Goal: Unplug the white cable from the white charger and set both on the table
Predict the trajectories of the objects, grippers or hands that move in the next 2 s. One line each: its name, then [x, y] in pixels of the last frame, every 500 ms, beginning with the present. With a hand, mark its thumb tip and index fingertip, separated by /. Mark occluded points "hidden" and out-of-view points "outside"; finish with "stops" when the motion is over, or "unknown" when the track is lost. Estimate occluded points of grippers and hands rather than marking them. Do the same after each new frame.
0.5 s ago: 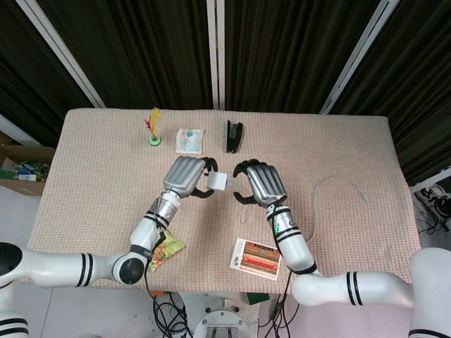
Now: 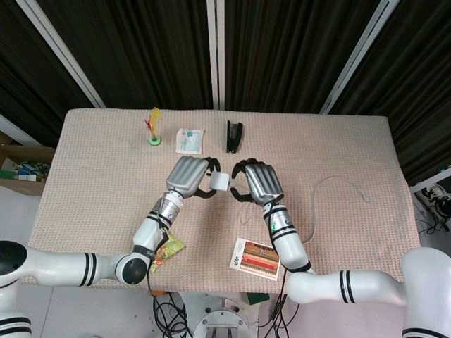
white charger: [219, 181] [221, 181] [216, 181] [195, 180] [188, 183]
white cable: [302, 208] [302, 208] [302, 208] [311, 207] [304, 209]
left robot hand: [215, 191]/[218, 171] [216, 191]/[220, 171] [212, 191]/[216, 171] [190, 190]/[193, 170] [183, 190]/[188, 166]
right robot hand: [232, 189]/[233, 177] [231, 189]/[233, 180] [230, 188]/[231, 181] [266, 181]/[267, 174] [268, 177]/[267, 151]

